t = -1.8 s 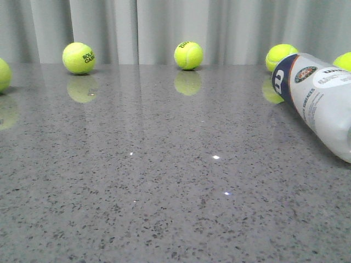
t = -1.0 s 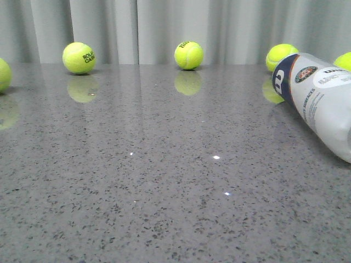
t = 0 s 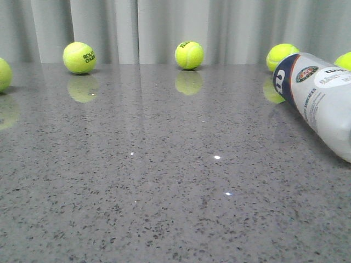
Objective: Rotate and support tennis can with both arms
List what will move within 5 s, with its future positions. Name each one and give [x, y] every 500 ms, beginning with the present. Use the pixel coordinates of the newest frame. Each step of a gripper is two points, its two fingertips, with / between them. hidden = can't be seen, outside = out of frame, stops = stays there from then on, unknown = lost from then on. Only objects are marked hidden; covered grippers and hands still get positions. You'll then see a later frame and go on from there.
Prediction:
Wilson tennis ball can: [324, 103] [324, 103] [319, 102] [287, 85] [240, 58] [235, 69] [238, 89] [239, 94] [241, 97] [250, 109] [261, 124]
robot's right gripper: outside outside [349, 116]/outside [323, 87]/outside [274, 80]/[273, 65] [275, 112]/[270, 94] [277, 117]/[270, 92] [283, 90]/[276, 68] [302, 44]/[302, 44] outside outside

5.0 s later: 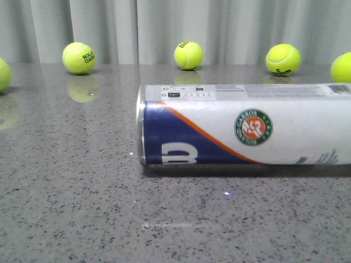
Wilson tennis ball can: [261, 124] [272, 142] [282, 160] [280, 155] [273, 145] [261, 127] [248, 106] [248, 105] [249, 99] [217, 53] [124, 13]
robot's left gripper: outside outside outside outside outside [46, 113]/[67, 59] [126, 113]/[146, 65] [181, 113]/[201, 74] [221, 71]/[222, 67] outside outside

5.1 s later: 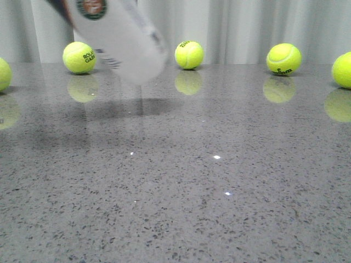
Wilson tennis ball can: [100, 14] [84, 34] [102, 34] [101, 41] [108, 40] [117, 38] [123, 37] stops

